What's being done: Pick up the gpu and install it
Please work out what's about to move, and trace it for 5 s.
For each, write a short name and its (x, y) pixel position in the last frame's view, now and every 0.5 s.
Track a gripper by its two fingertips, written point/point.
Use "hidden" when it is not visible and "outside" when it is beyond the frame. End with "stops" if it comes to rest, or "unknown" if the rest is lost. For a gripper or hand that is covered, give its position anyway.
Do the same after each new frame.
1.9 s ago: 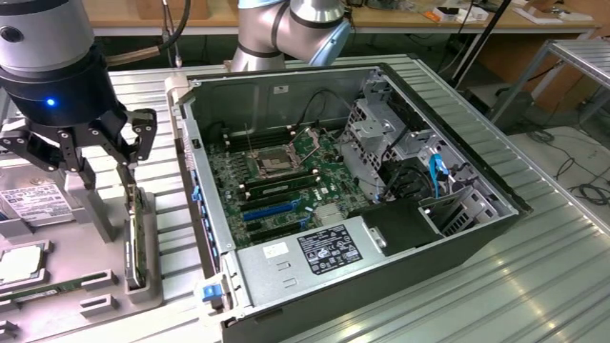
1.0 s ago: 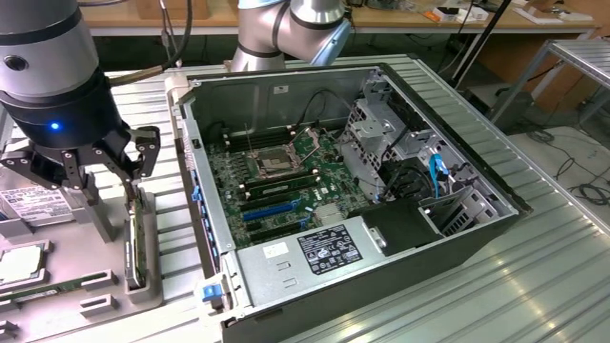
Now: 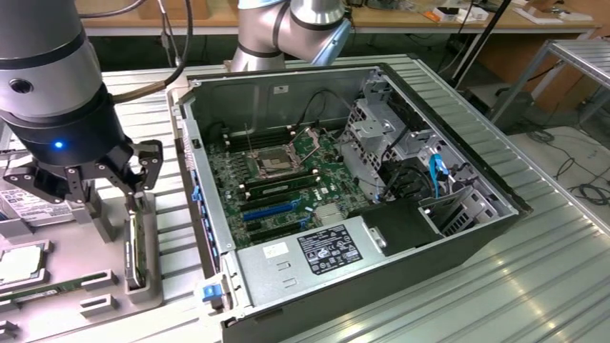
gripper: (133, 205)/(98, 211) (134, 210)/(99, 216) (135, 215)/(100, 221) (136, 217)/(101, 223) (137, 221)/(103, 227) (139, 224)/(105, 230) (139, 227)/(106, 233) (141, 230)/(108, 236) (142, 233)/(109, 239) (143, 236)/(111, 242) (144, 239)/(113, 244)

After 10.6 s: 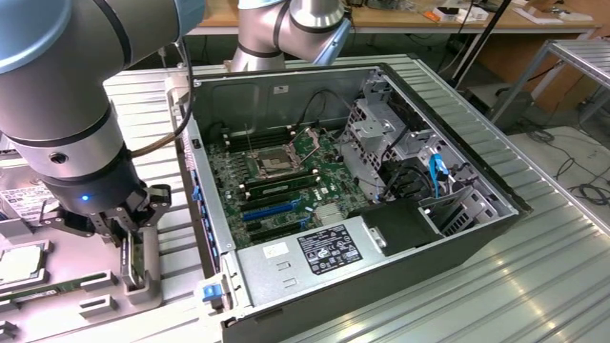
graphics card: (132, 239) (129, 236) (128, 234) (125, 231) (122, 226) (119, 220) (117, 215) (114, 211) (111, 206) (109, 202) (107, 200)
gripper: (135, 237)/(121, 239) (133, 233)/(119, 235) (132, 230)/(117, 232) (129, 225)/(114, 227) (127, 220)/(111, 223) (123, 214)/(108, 217) (121, 209)/(105, 212) (118, 203)/(101, 205) (115, 198)/(98, 200) (112, 193)/(95, 195) (111, 189)/(93, 192)

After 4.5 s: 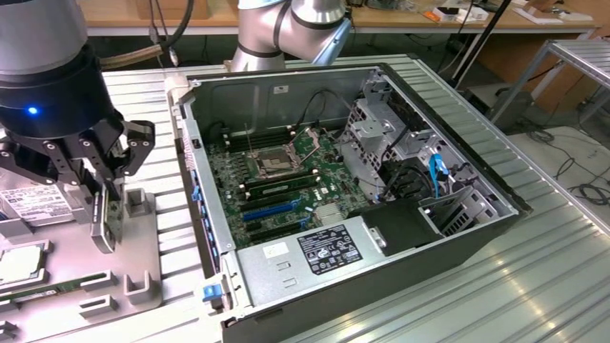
graphics card: (109, 202) (107, 200) (106, 198) (105, 195) (103, 191) (101, 186) (99, 181) (96, 175) (91, 166) (88, 159) (87, 155)
gripper: (112, 193)/(95, 195) (111, 189)/(93, 192) (109, 187)/(91, 189) (109, 187)/(91, 189) (109, 186)/(91, 188) (107, 181)/(88, 183) (103, 174)/(84, 176) (98, 164)/(79, 166) (93, 153)/(73, 155) (89, 145)/(68, 147) (88, 142)/(67, 144)

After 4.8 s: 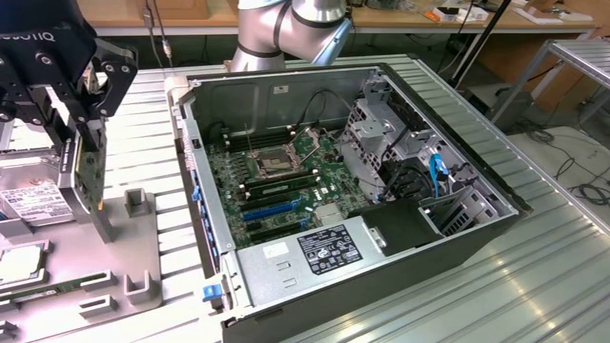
graphics card: (86, 155) (89, 154) (90, 154) (92, 154) (95, 153) (104, 152) (109, 151) (114, 150) (119, 149) (124, 148) (130, 147)
gripper: (88, 142)/(67, 144) (92, 142)/(71, 144) (93, 142)/(72, 143) (93, 142)/(72, 143) (100, 141)/(78, 143) (108, 140)/(87, 141) (114, 139)/(93, 141) (117, 139)/(97, 140) (122, 138)/(102, 139) (130, 137)/(111, 138) (135, 136)/(115, 138)

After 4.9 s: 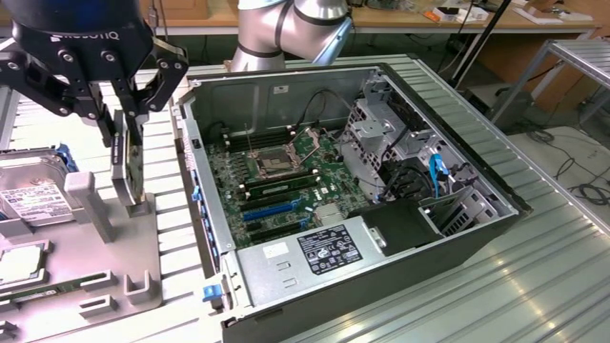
graphics card: (129, 148) (133, 146) (138, 145) (143, 145) (148, 144) (154, 143) (161, 141) (170, 140) (178, 139) (187, 137) (199, 136)
gripper: (134, 136)/(114, 138) (139, 136)/(120, 137) (144, 135)/(125, 136) (149, 134)/(130, 136) (155, 133)/(137, 135) (162, 133)/(144, 134) (169, 132)/(151, 133) (178, 131)/(160, 132) (186, 129)/(168, 131) (195, 128)/(178, 129) (208, 126)/(191, 128)

